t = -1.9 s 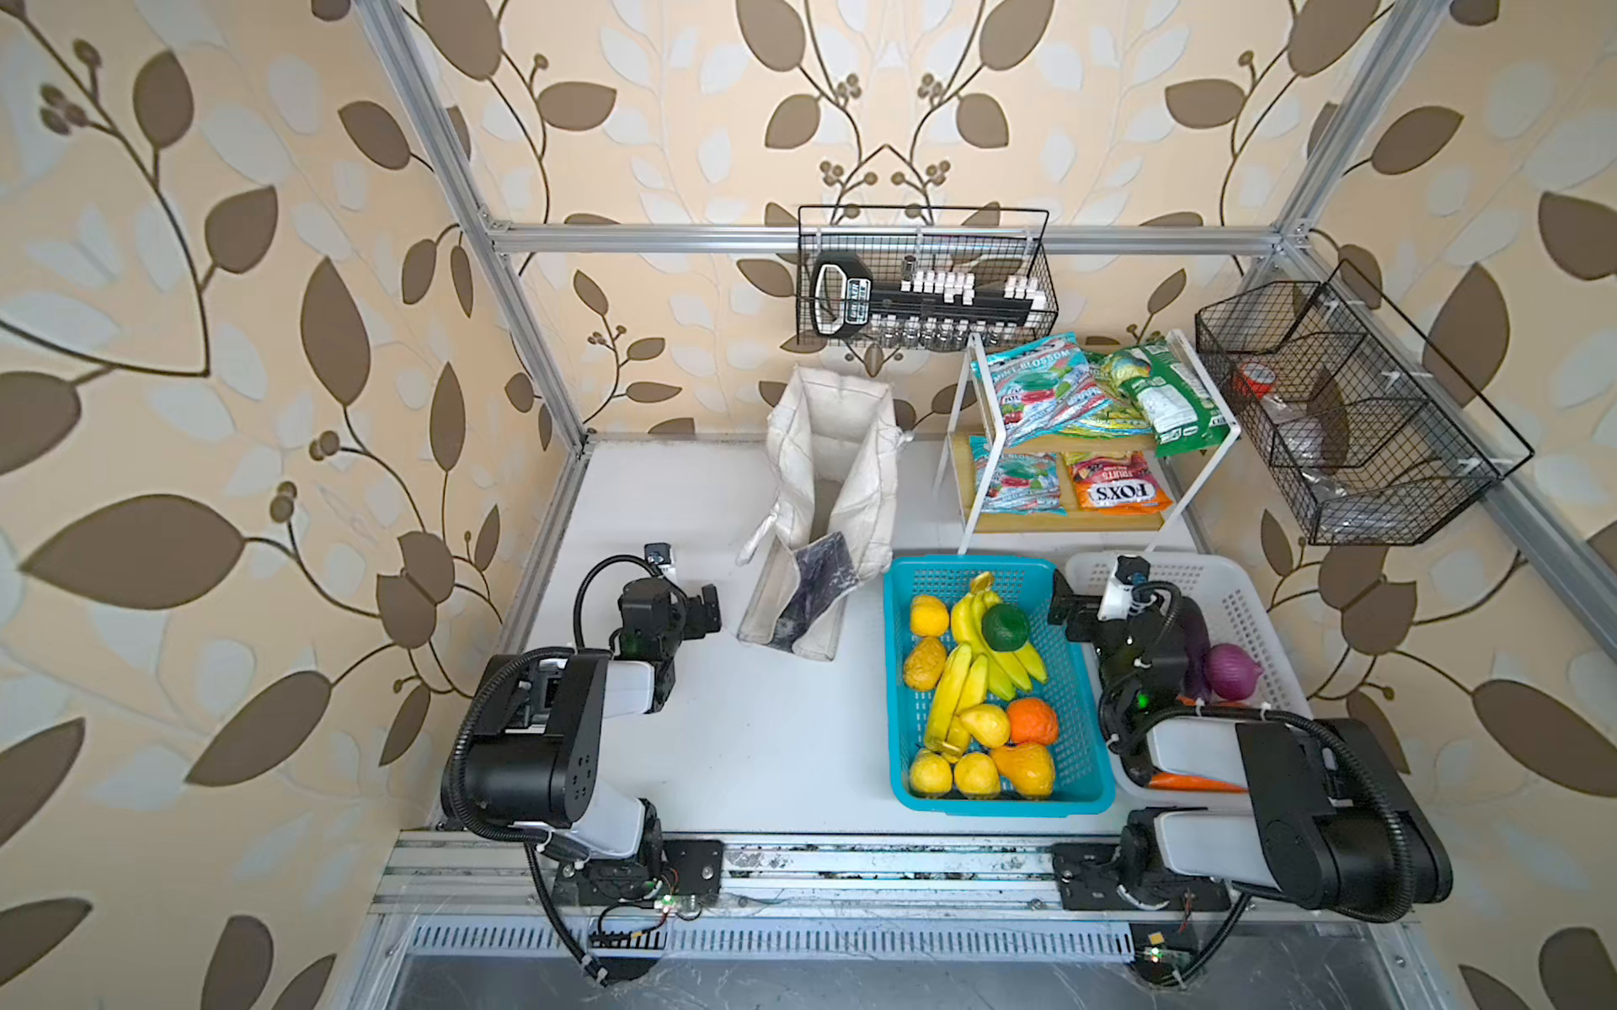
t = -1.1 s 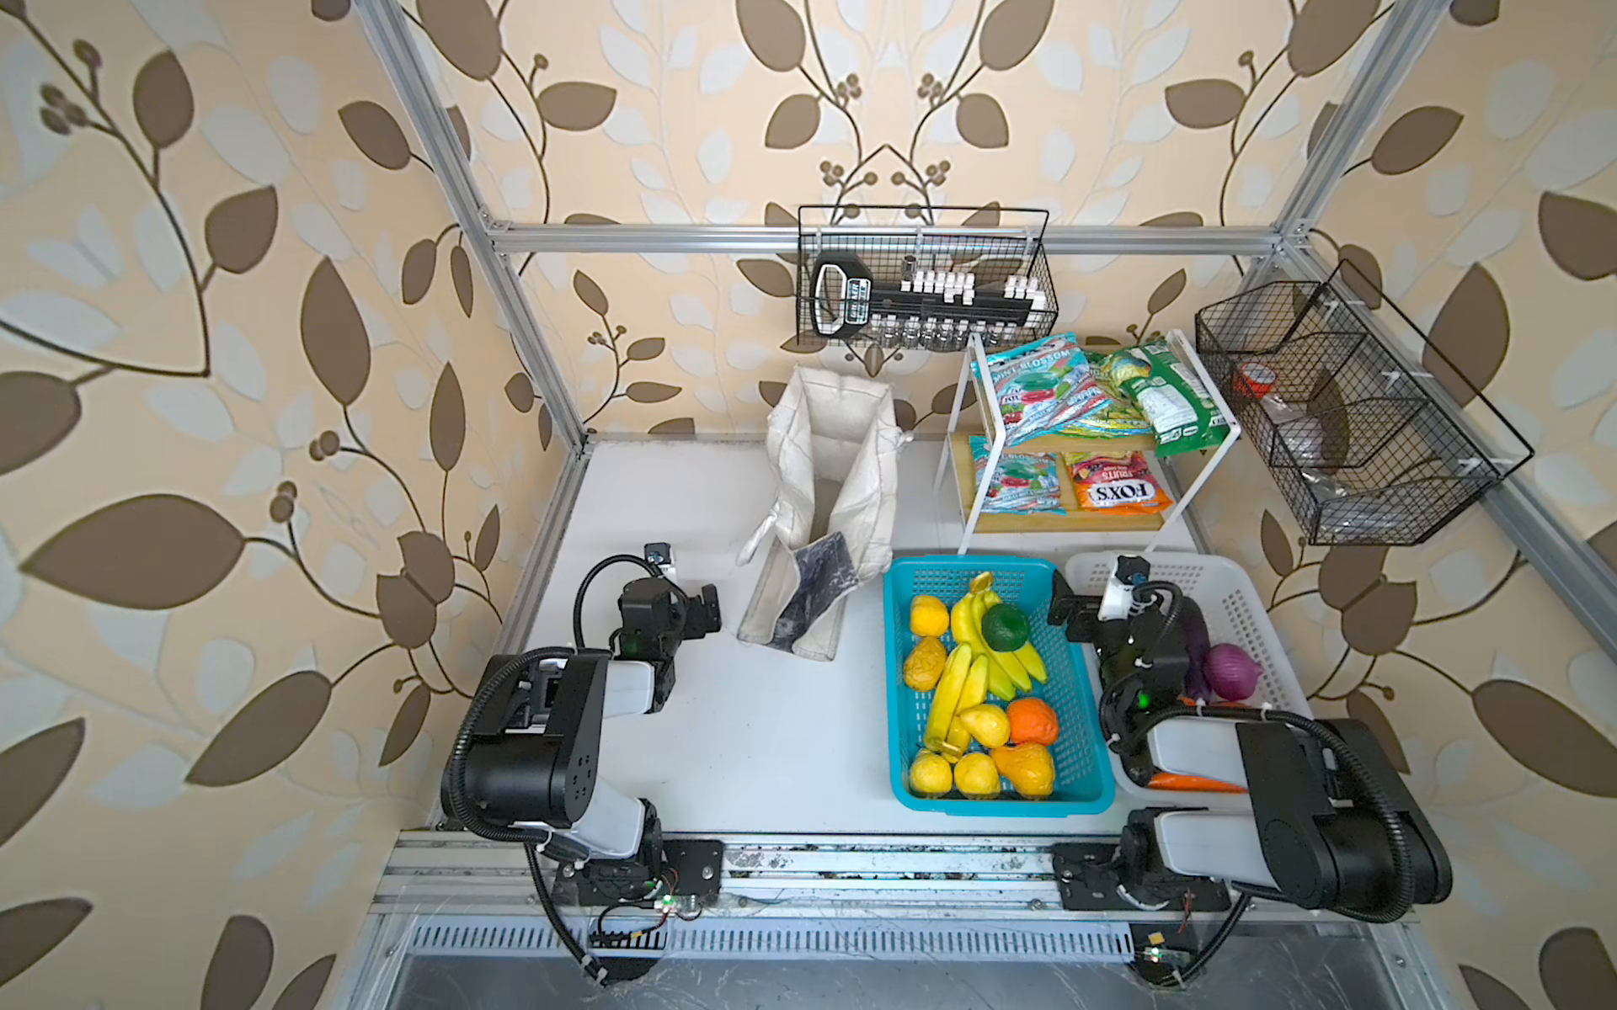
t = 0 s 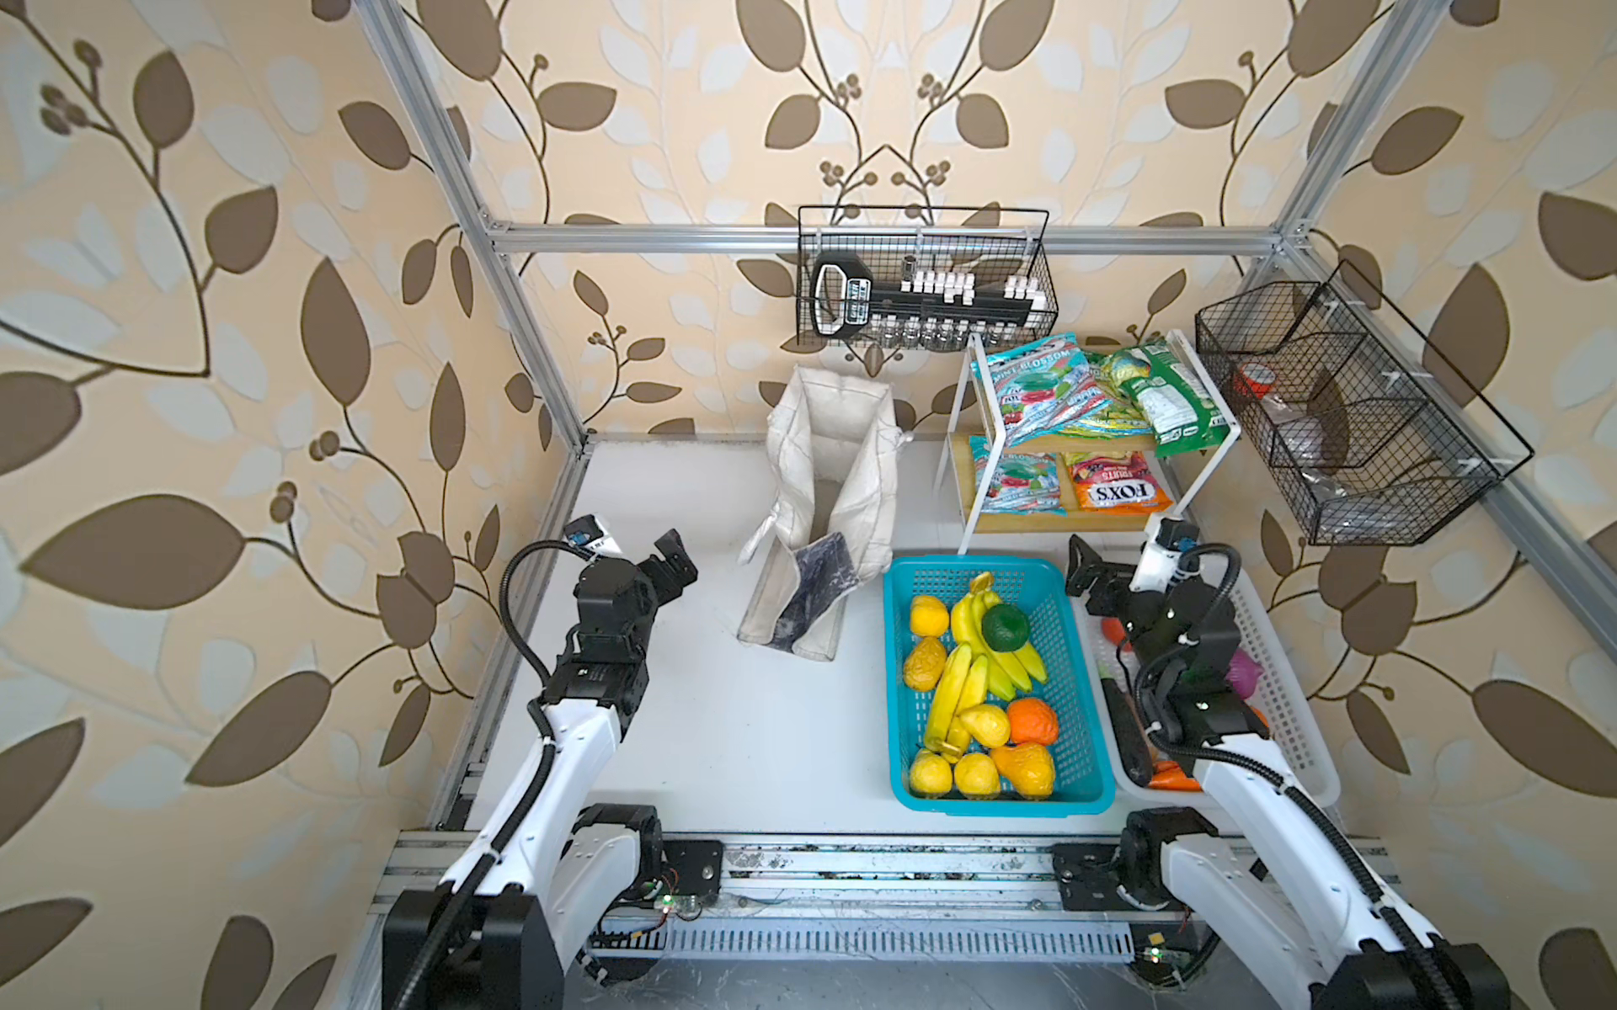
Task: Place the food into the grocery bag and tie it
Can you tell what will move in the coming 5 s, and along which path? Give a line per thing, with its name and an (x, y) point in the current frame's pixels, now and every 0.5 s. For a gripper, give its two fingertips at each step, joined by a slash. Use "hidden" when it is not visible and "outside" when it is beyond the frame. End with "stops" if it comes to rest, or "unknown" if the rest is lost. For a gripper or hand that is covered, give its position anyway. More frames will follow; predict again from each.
cream canvas grocery bag: (821, 513) (821, 513) (821, 513) (821, 513) (801, 544) (778, 582) (772, 585) (775, 570) (776, 586) (788, 593) (798, 588)
left gripper: (672, 533)/(695, 573) (733, 502)/(738, 548) (773, 442)/(781, 480) (788, 462)/(790, 485) (768, 501)/(769, 518) (744, 547)/(747, 562) (725, 563)/(727, 577) (699, 563)/(701, 576) (670, 576)/(672, 588) (710, 568)/(712, 583) (717, 535)/(720, 548)
right gripper: (1074, 538)/(1069, 591) (1006, 555)/(1026, 614) (927, 571)/(963, 631) (918, 571)/(954, 631) (899, 566)/(932, 621) (859, 583)/(889, 626) (851, 579)/(874, 609) (872, 550)/(882, 567) (907, 555)/(912, 568) (879, 563)/(884, 576) (869, 548)/(874, 561)

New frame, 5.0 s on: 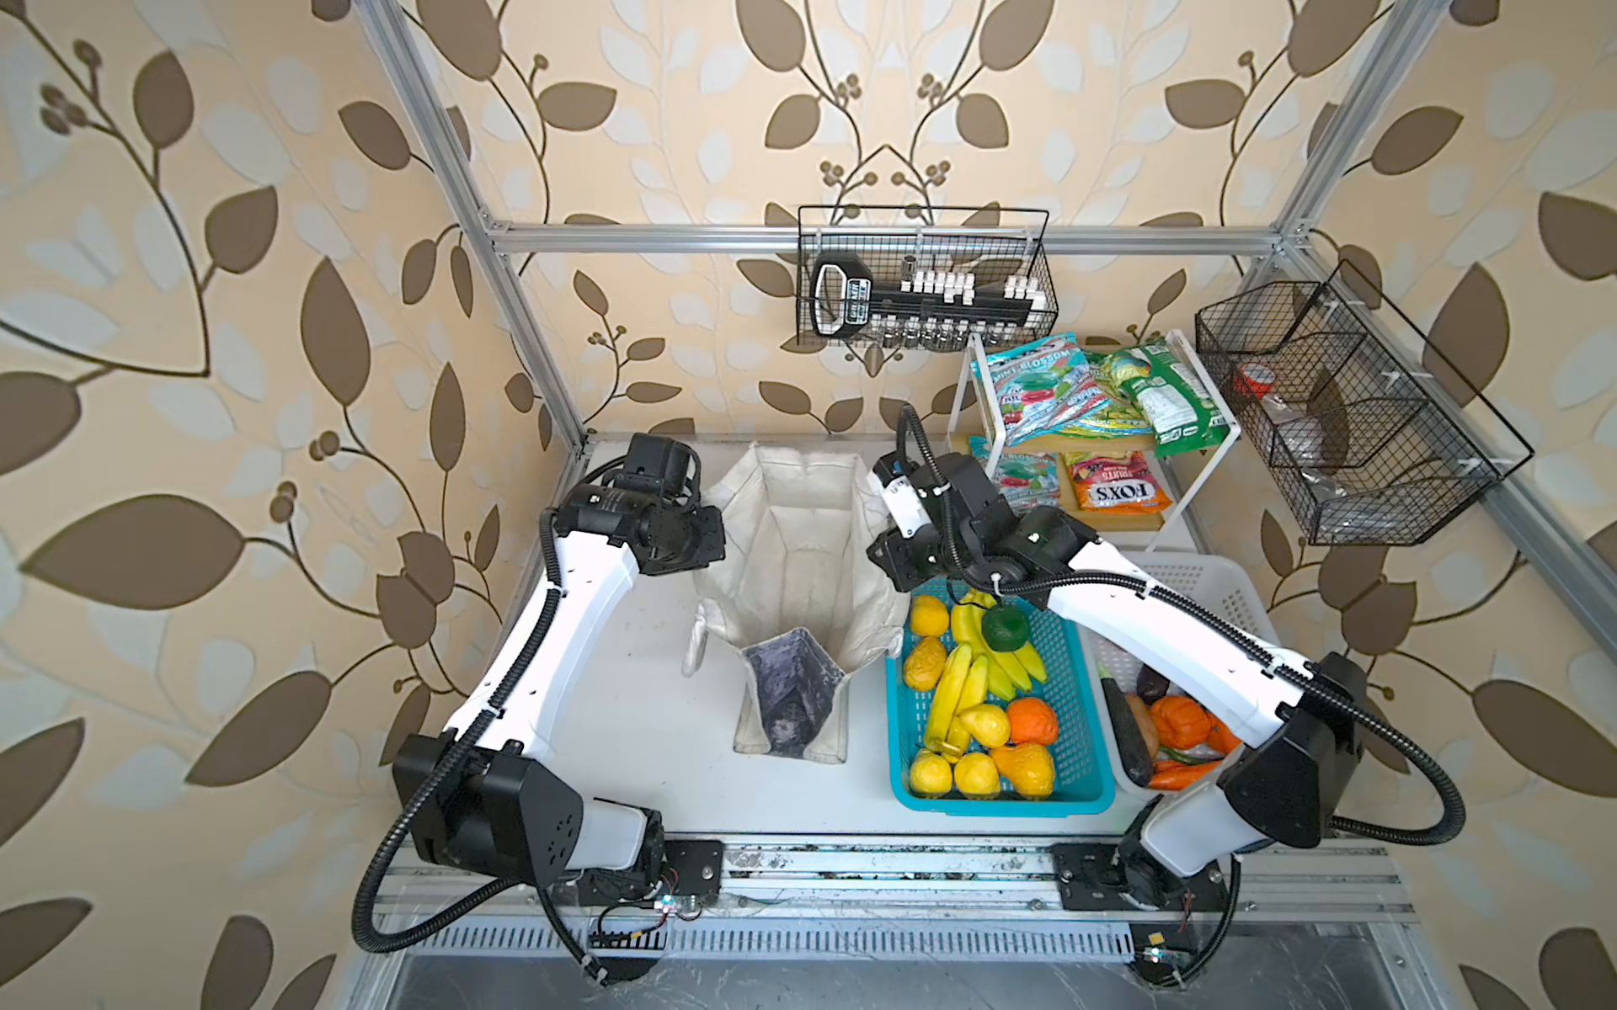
dark green round fruit: (1006, 626) (1006, 626) (1006, 626) (1006, 626) (1006, 626) (1006, 626) (1006, 626) (1006, 626) (1004, 624) (1007, 620) (941, 593)
left gripper: (717, 535)/(720, 548) (682, 548)/(685, 561) (698, 557)/(701, 570) stops
right gripper: (869, 548)/(874, 561) (897, 538)/(902, 550) (897, 554)/(902, 567) (903, 561)/(913, 581) (924, 570)/(936, 600) (952, 587)/(963, 623) (980, 603)/(990, 646) (978, 606)/(988, 646) (980, 608)/(990, 644) (986, 604)/(996, 642) (920, 585)/(937, 615)

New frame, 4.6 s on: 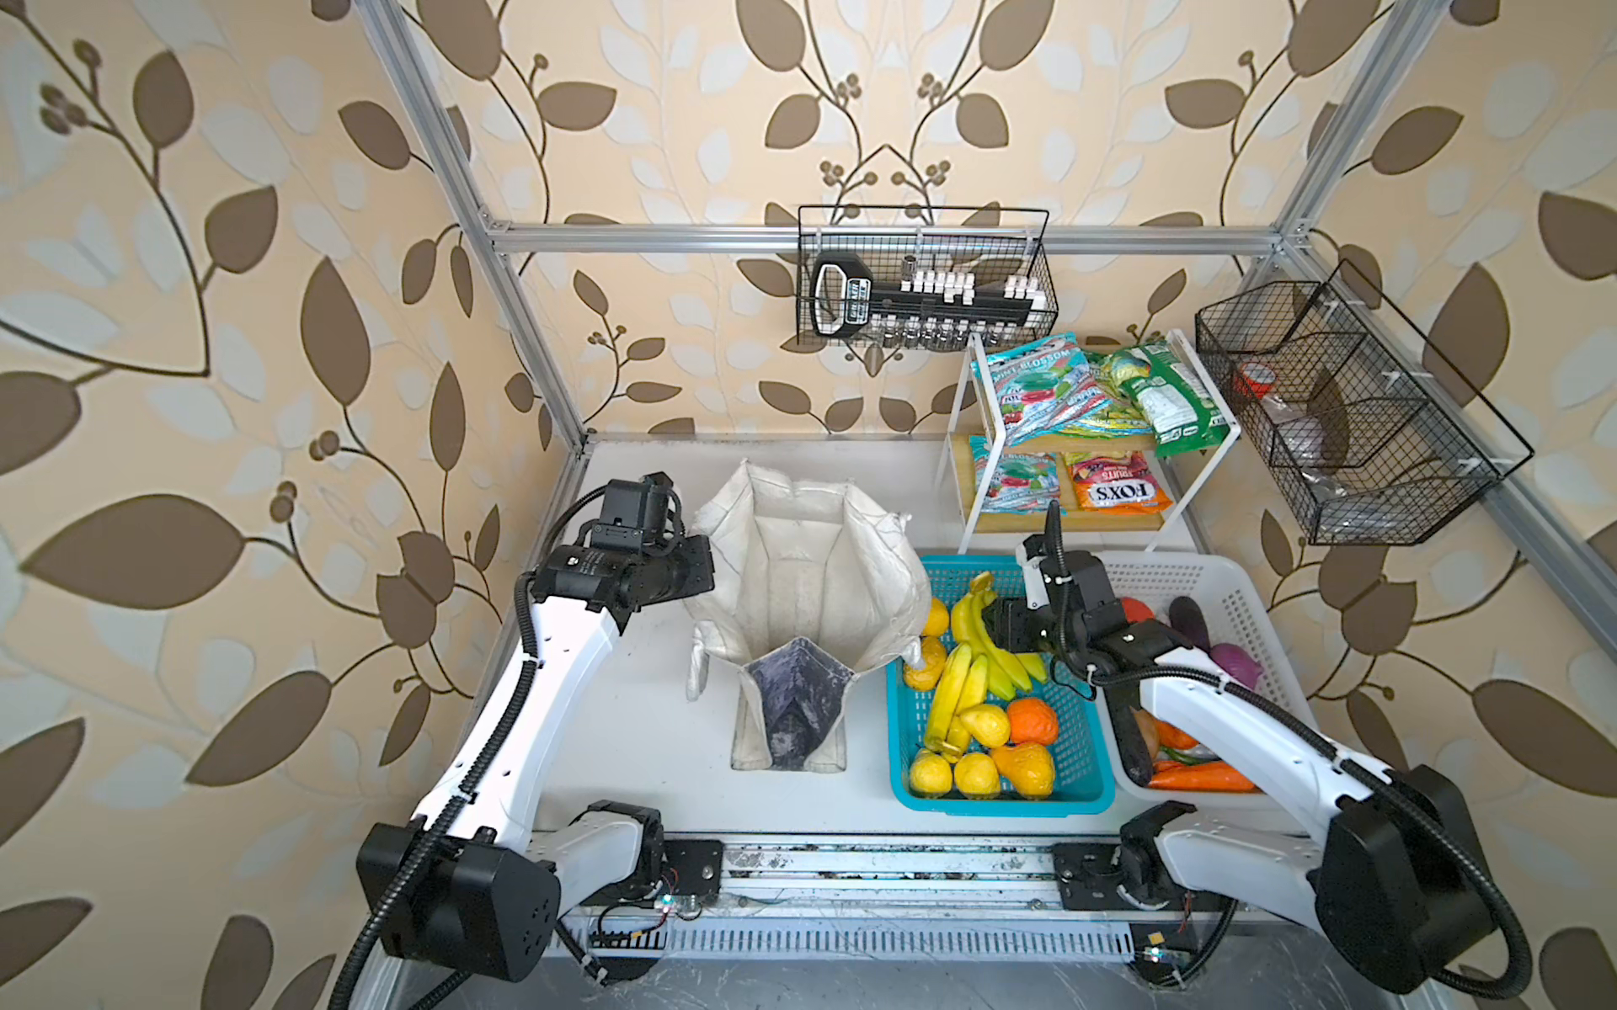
dark green round fruit: (1008, 619) (924, 586) (840, 554) (788, 576) hidden hidden hidden hidden hidden (801, 598) (801, 598)
right gripper: (988, 603)/(998, 641) (903, 581)/(922, 608) (818, 558)/(846, 575) (765, 576)/(796, 596) (763, 583)/(791, 601) (776, 591)/(801, 614) (776, 591)/(803, 615) (771, 590)/(798, 619) (762, 577)/(791, 615) (792, 582)/(822, 623) (869, 635)/(898, 677)

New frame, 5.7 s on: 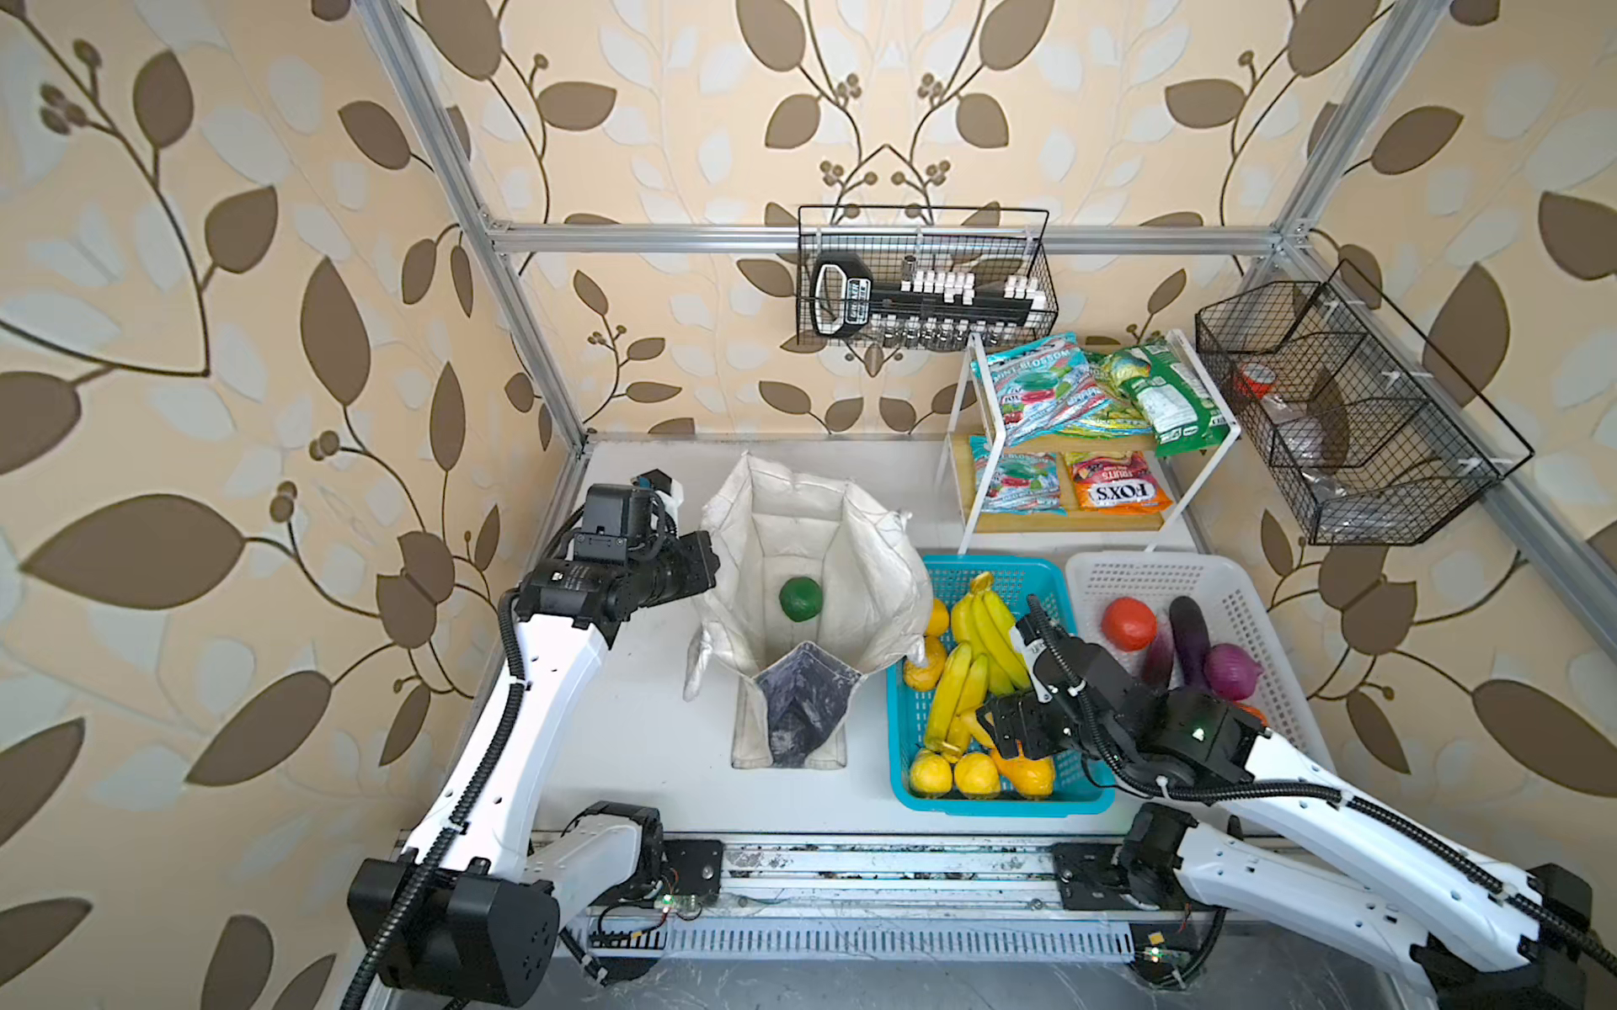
yellow lemon-like fruit: (985, 725) (985, 725) (985, 725) (984, 725) (987, 705) (978, 630) (891, 574) (826, 576) hidden hidden hidden
right gripper: (978, 710)/(1006, 752) (971, 715)/(997, 757) (964, 720)/(989, 759) (962, 717)/(987, 756) (966, 699)/(992, 738) (956, 629)/(987, 662) (872, 574)/(903, 602) (803, 584)/(832, 613) (796, 614)/(825, 639) (803, 632)/(831, 655) (795, 637)/(825, 658)

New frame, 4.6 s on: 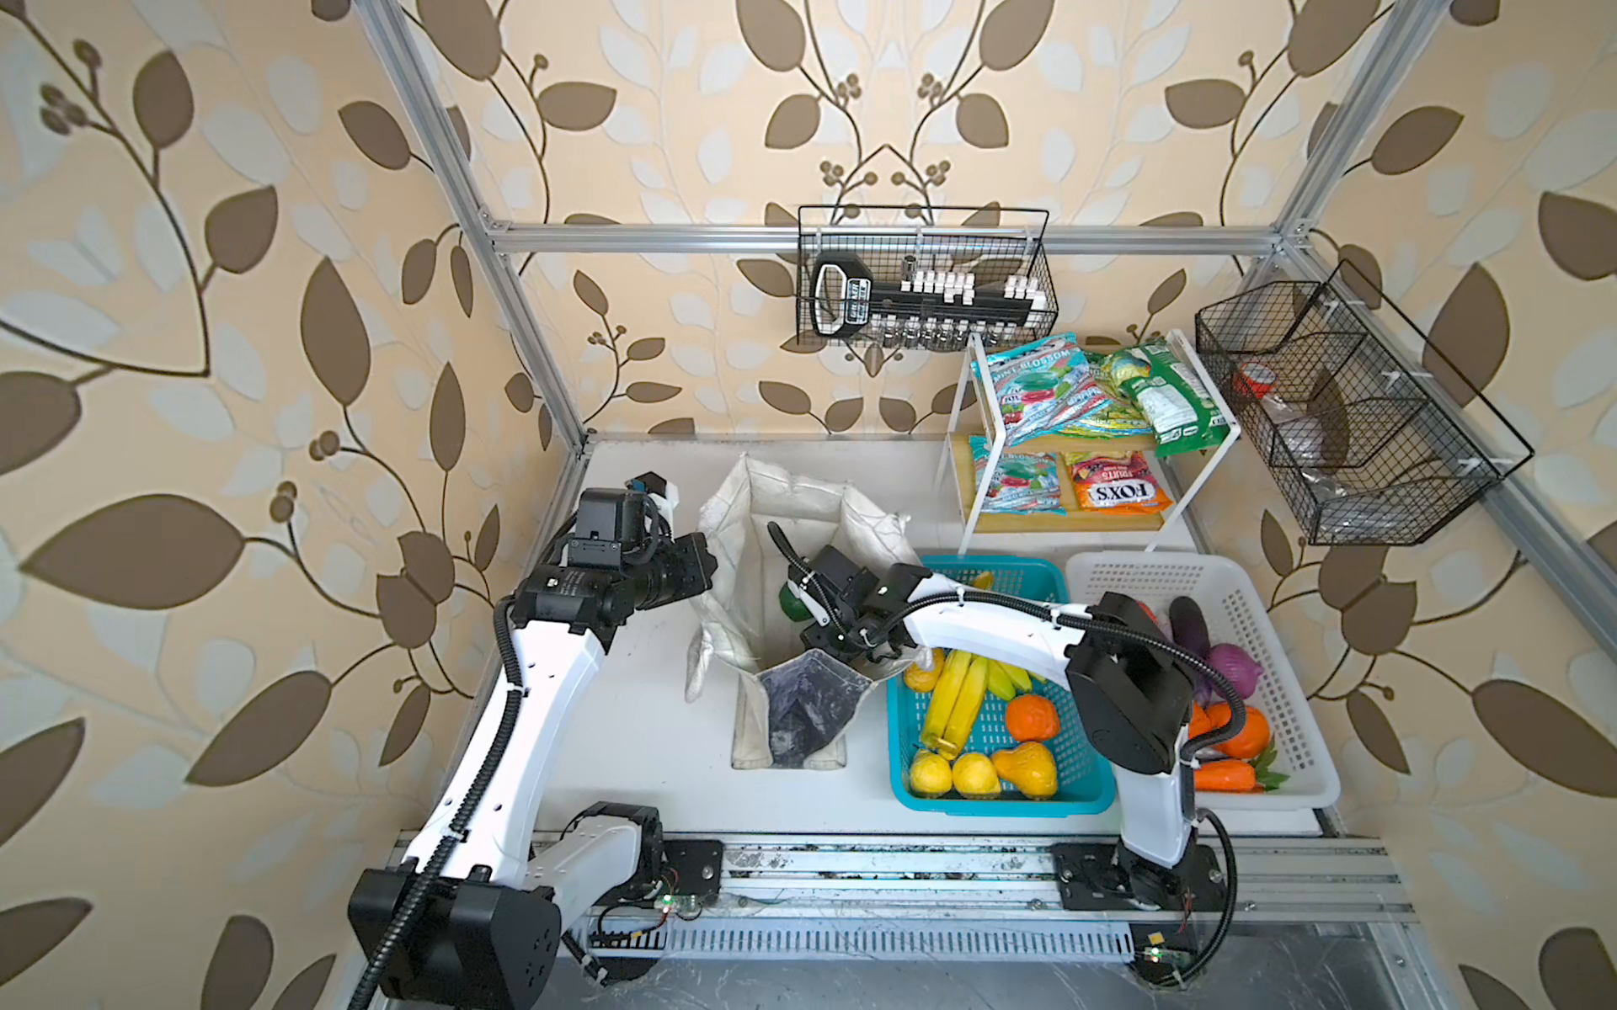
right gripper: (803, 634)/(831, 656) (793, 638)/(823, 659) (779, 644)/(819, 664) (785, 622)/(826, 653) (854, 629)/(895, 674) (929, 689)/(970, 738) (931, 733)/(973, 776) (924, 749)/(968, 788) (922, 736)/(966, 777) (921, 727)/(963, 769) (919, 718)/(959, 760)

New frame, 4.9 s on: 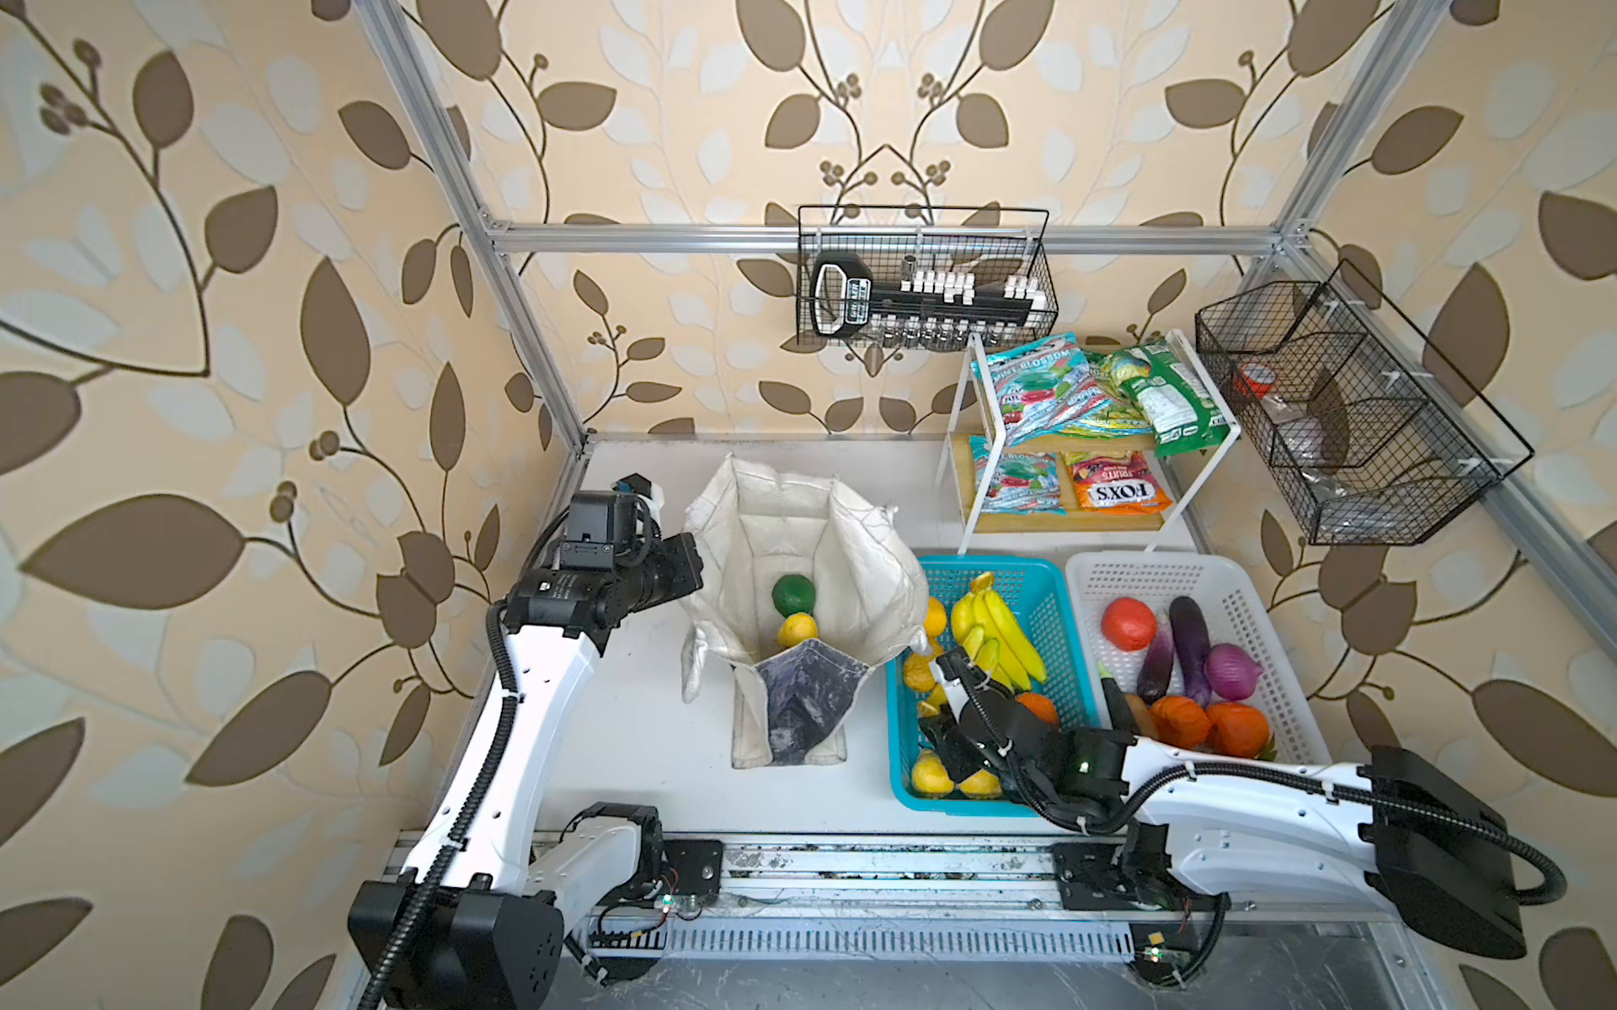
yellow banana bunch: (953, 697) (953, 695) (954, 694) (963, 683) (977, 650) (957, 585) (873, 571) (790, 593) (778, 611) (771, 621) (765, 628)
right gripper: (920, 720)/(960, 763) (918, 712)/(955, 752) (926, 696)/(959, 733) (946, 672)/(975, 708) (964, 637)/(991, 676) (940, 573)/(970, 613) (854, 563)/(887, 598) (772, 585)/(805, 617) (760, 604)/(791, 636) (754, 617)/(784, 645) (744, 625)/(776, 652)

